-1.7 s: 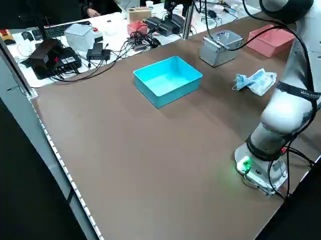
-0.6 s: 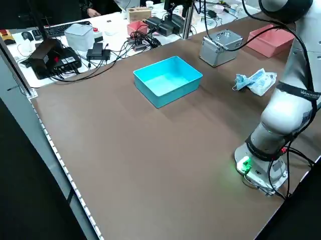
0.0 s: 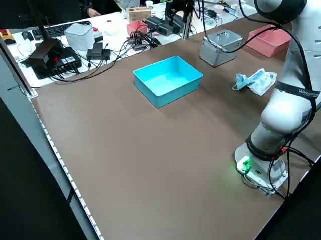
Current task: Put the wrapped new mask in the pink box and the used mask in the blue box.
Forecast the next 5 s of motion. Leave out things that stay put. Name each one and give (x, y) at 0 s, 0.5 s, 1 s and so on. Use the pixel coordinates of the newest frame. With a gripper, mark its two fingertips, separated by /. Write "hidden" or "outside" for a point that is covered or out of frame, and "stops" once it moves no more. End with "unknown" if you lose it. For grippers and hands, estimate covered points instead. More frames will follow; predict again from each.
crumpled blue used mask: (243, 82) (243, 82) (243, 82) (243, 82) (243, 82) (243, 82) (243, 82) (243, 82) (243, 81) (240, 76) (230, 62)
plastic-wrapped new mask: (261, 82) (261, 82) (261, 82) (261, 82) (261, 82) (261, 82) (262, 81) (264, 72) (266, 63) (269, 54) (271, 44)
left gripper: (171, 25)/(185, 23) (188, 32)/(200, 30) (206, 40)/(216, 37) (224, 48)/(232, 44) (230, 56)/(237, 53) (236, 65)/(241, 61) (241, 73)/(246, 69) (241, 76)/(245, 73) (242, 78)/(245, 77) (239, 75)/(241, 74) (229, 61)/(231, 60)
right gripper: outside outside outside (267, 35)/(274, 37) (266, 50)/(271, 52) (264, 66)/(268, 67) (264, 78)/(266, 78) (267, 68)/(269, 69) (270, 59)/(272, 59) (272, 49)/(274, 49) (274, 38)/(276, 38)

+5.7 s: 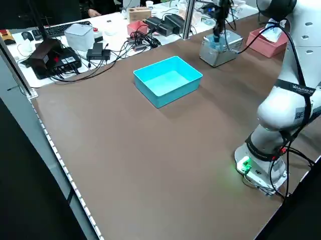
crumpled blue used mask: (217, 44) (189, 46) (173, 50) (172, 59) (171, 67) (169, 73) (167, 79) (167, 83) stops
plastic-wrapped new mask: (273, 31) (273, 36) (272, 38) hidden hidden hidden hidden hidden hidden (273, 41) (273, 41)
left gripper: (216, 43)/(218, 41) (187, 43)/(189, 43) (170, 48)/(172, 47) (170, 57)/(172, 56) (169, 65)/(171, 65) (167, 71)/(169, 71) (164, 75)/(169, 74) (161, 75)/(172, 72) (160, 62)/(172, 58) (161, 45)/(174, 41) (169, 27)/(183, 24)

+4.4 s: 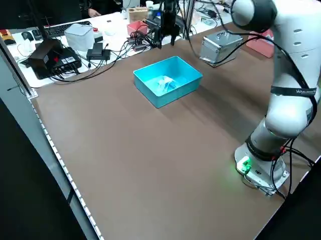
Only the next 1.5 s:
left gripper: (160, 49)/(173, 45) (168, 31)/(181, 27) (176, 13)/(189, 10) (177, 10)/(191, 7)

